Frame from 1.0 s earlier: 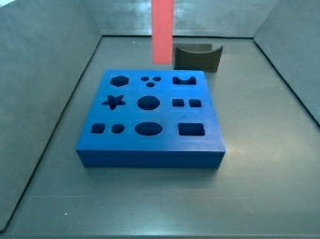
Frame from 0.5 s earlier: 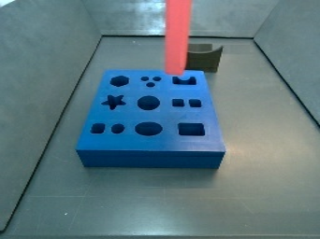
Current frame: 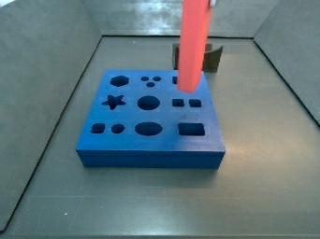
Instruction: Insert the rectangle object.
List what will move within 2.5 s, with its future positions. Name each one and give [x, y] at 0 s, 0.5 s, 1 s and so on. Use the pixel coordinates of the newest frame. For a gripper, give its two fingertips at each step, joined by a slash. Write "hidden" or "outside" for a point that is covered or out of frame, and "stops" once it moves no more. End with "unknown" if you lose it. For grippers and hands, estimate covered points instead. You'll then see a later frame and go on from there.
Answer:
red rectangular peg: [194, 37] [192, 45] [199, 61] [200, 76] [201, 82] [202, 85]
gripper: [214, 3]/outside [210, 16]/[186, 10] [216, 53]/[198, 44] [212, 62]/[203, 51] [215, 69]/[210, 56] [211, 84]/[206, 70]

